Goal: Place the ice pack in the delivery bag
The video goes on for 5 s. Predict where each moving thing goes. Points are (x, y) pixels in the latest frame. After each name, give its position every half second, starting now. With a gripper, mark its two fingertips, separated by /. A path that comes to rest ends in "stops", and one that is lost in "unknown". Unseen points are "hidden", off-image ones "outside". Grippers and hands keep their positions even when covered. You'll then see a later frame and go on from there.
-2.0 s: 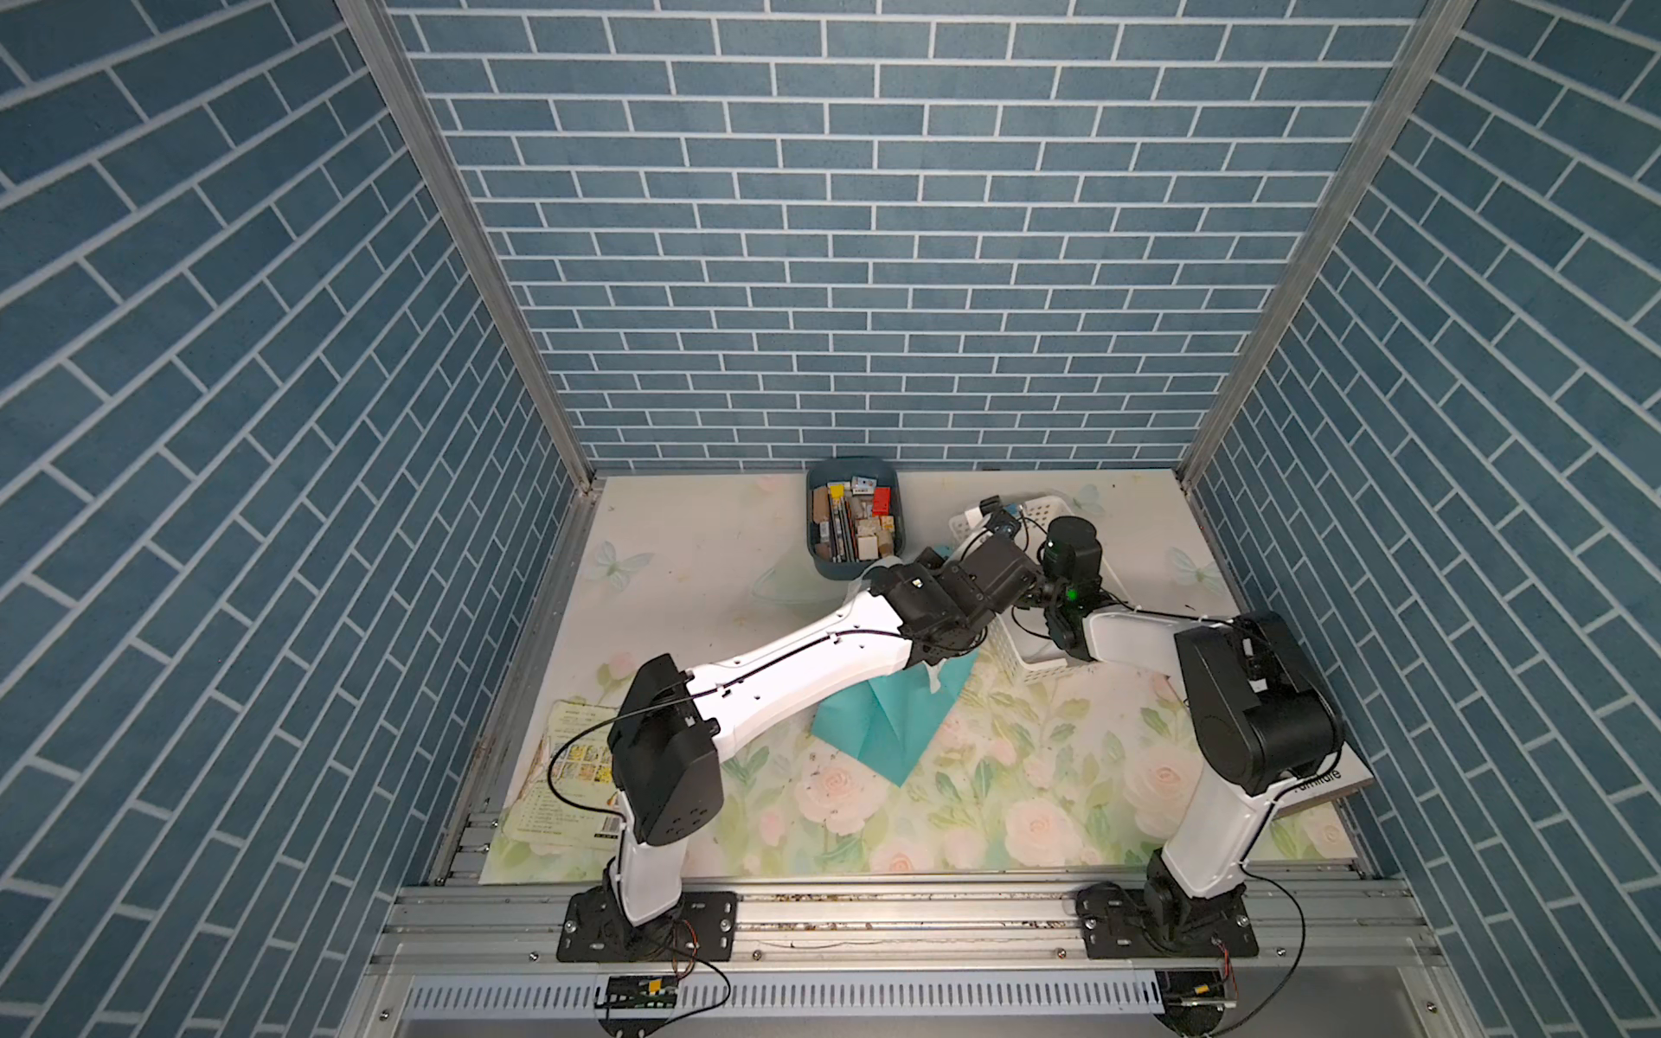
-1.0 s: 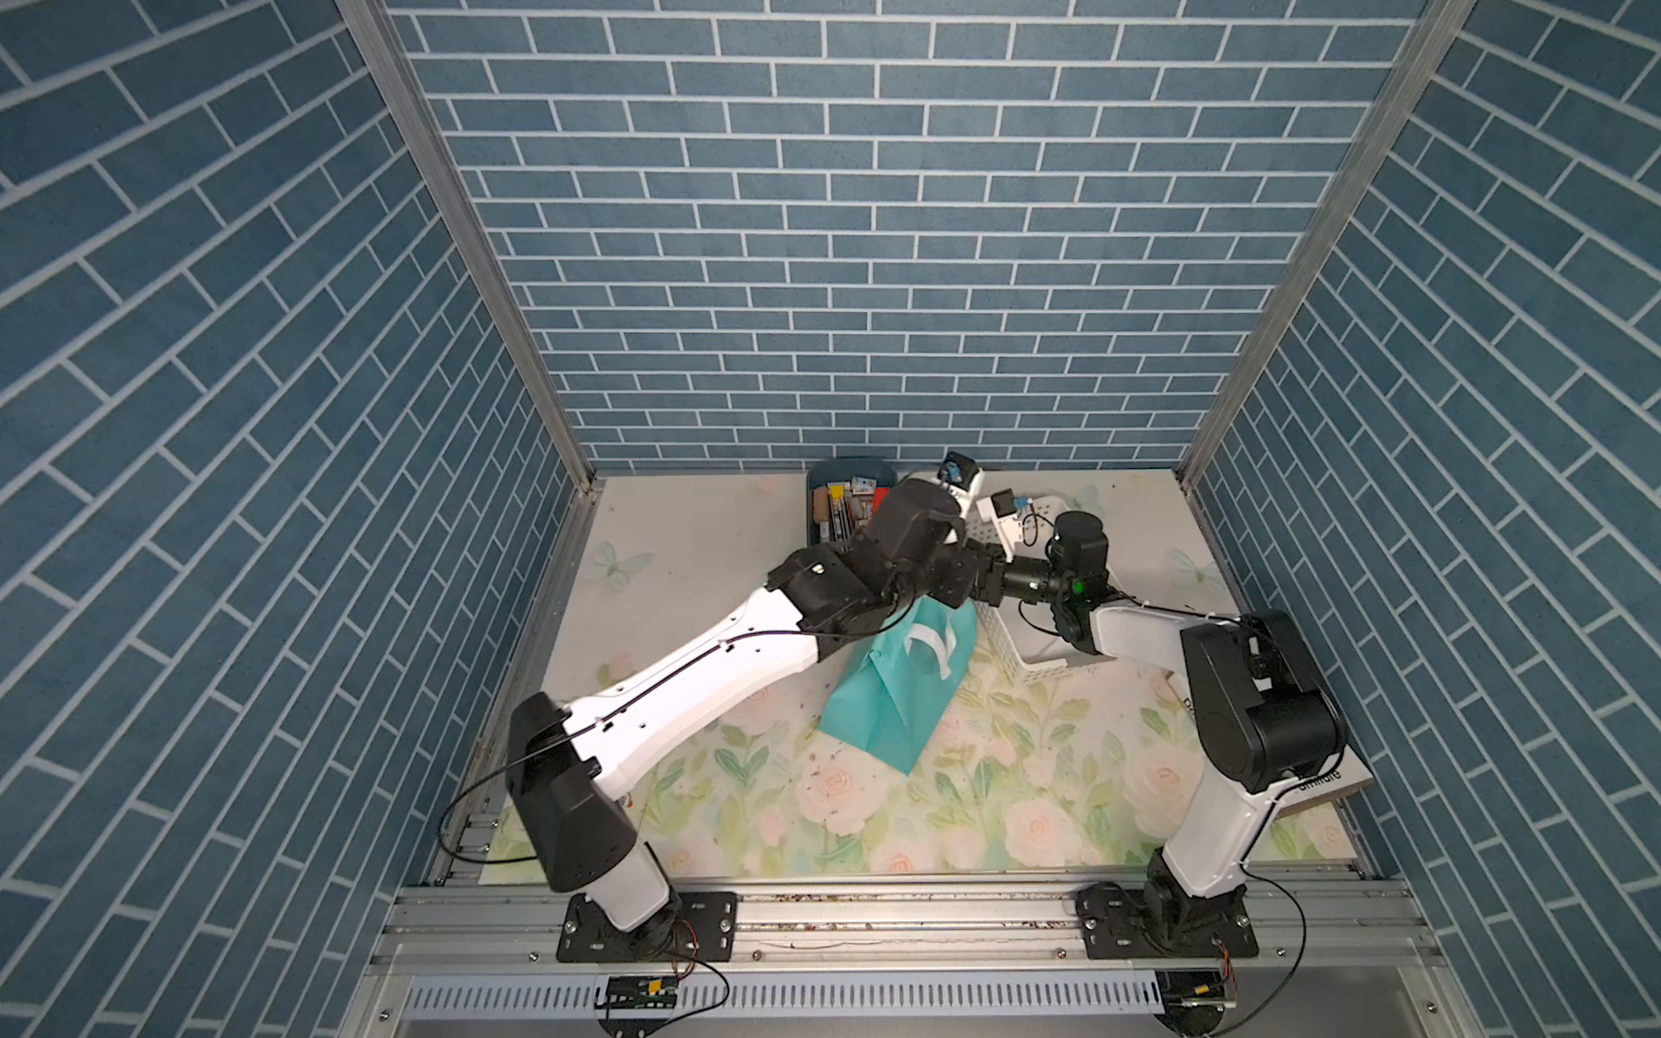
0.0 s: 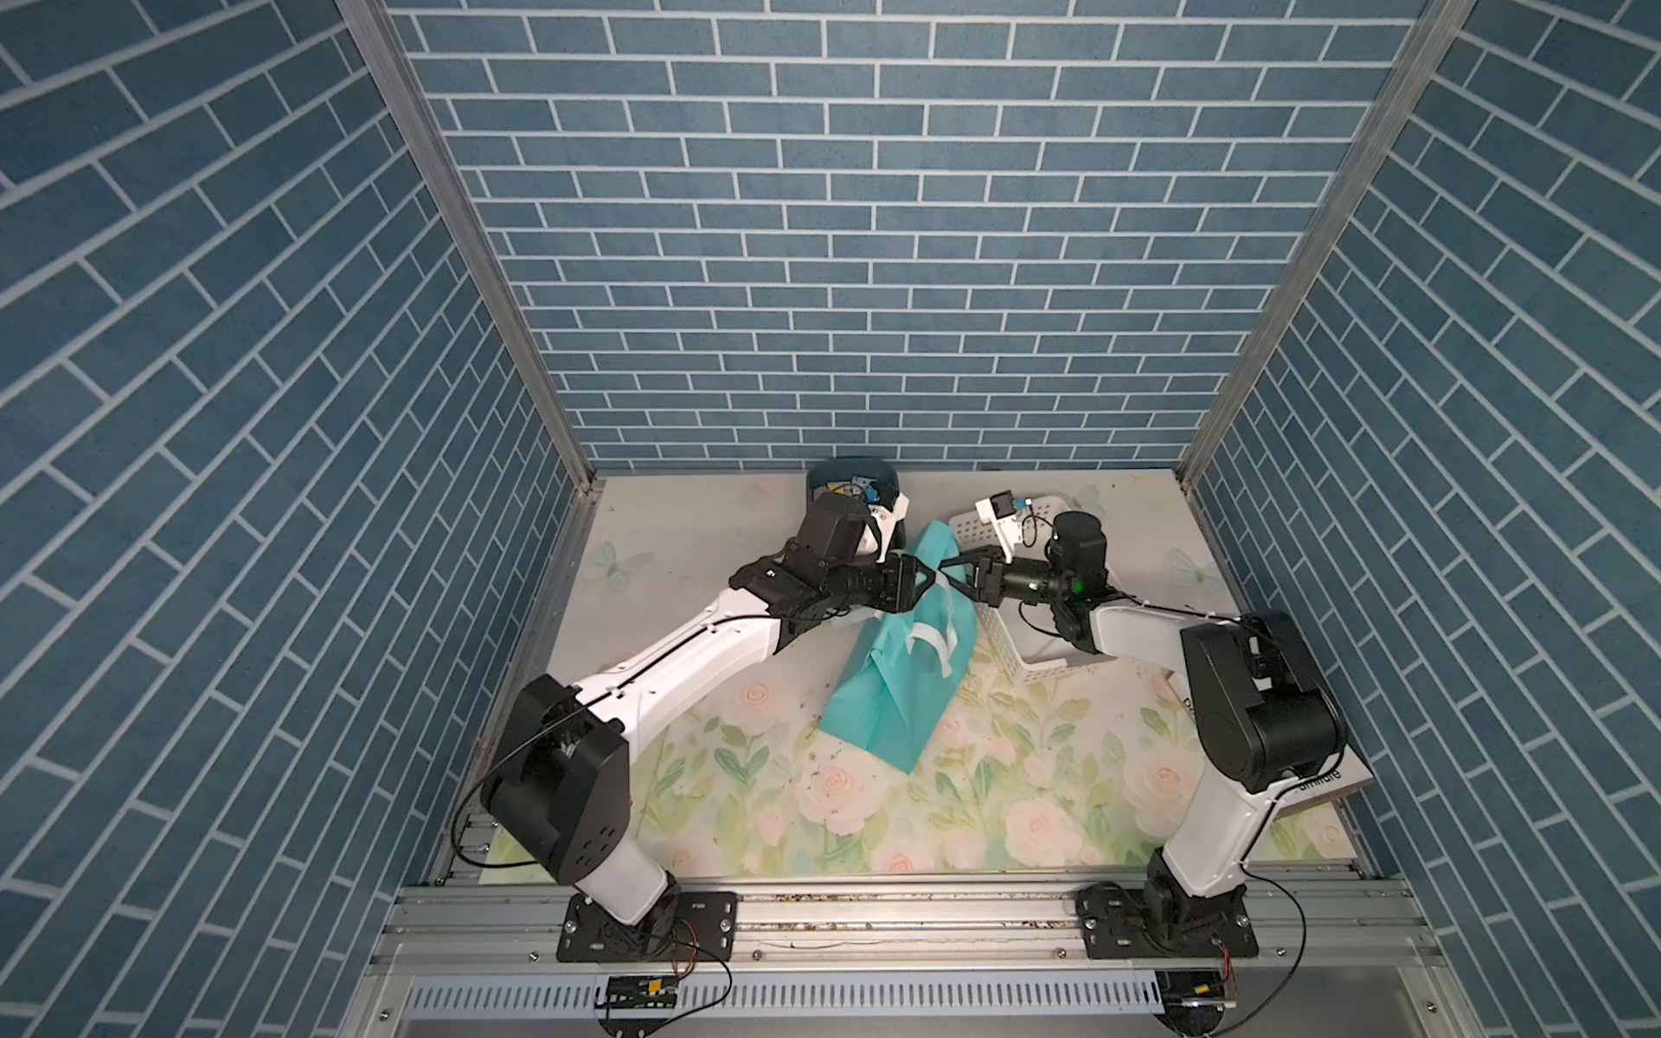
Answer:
robot's left gripper: (906, 571)/(934, 577) (906, 570)/(942, 577) (899, 546)/(933, 549) (904, 553)/(928, 554) (909, 567)/(930, 569) (917, 566)/(919, 567) (905, 569)/(907, 570) (908, 529)/(936, 535) (902, 533)/(919, 536) (910, 545)/(912, 545) (904, 536)/(930, 540)

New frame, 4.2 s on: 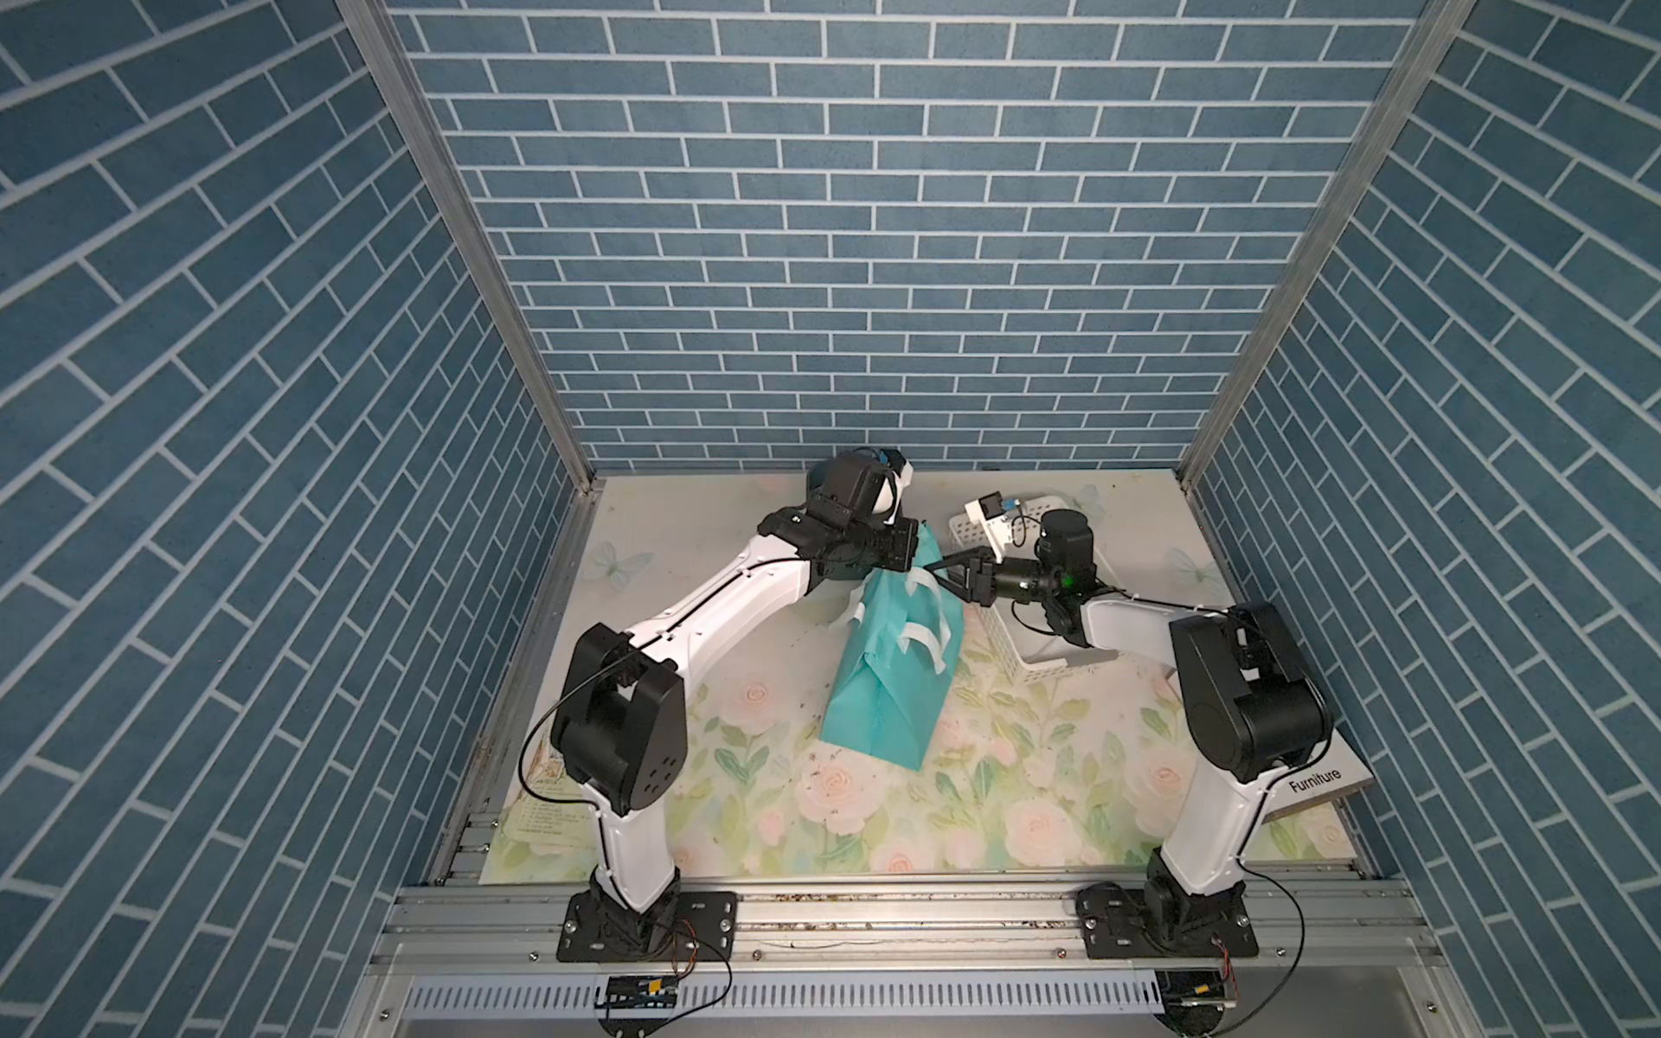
teal delivery bag: (898, 657) (898, 655) (897, 654) (892, 652) (889, 651) (885, 654) (880, 646) (872, 618) stops
robot's left gripper: (915, 542)/(917, 543) (906, 542)/(920, 545) (912, 530)/(930, 533) (883, 526)/(922, 531) (874, 551)/(925, 565) (872, 601)/(891, 608) (867, 596)/(869, 596) (862, 571)/(866, 570) (807, 512)/(874, 507) (694, 587)/(765, 566) (615, 625)/(682, 595)
robot's right gripper: (922, 570)/(928, 565) (925, 567)/(932, 561) (926, 568)/(935, 562) (934, 572)/(945, 564) (963, 579)/(984, 569) (981, 589)/(1005, 578) (987, 586)/(1010, 575) (998, 590)/(1027, 583) (1034, 586)/(1075, 578) (1094, 596)/(1166, 602) (1115, 592)/(1189, 601)

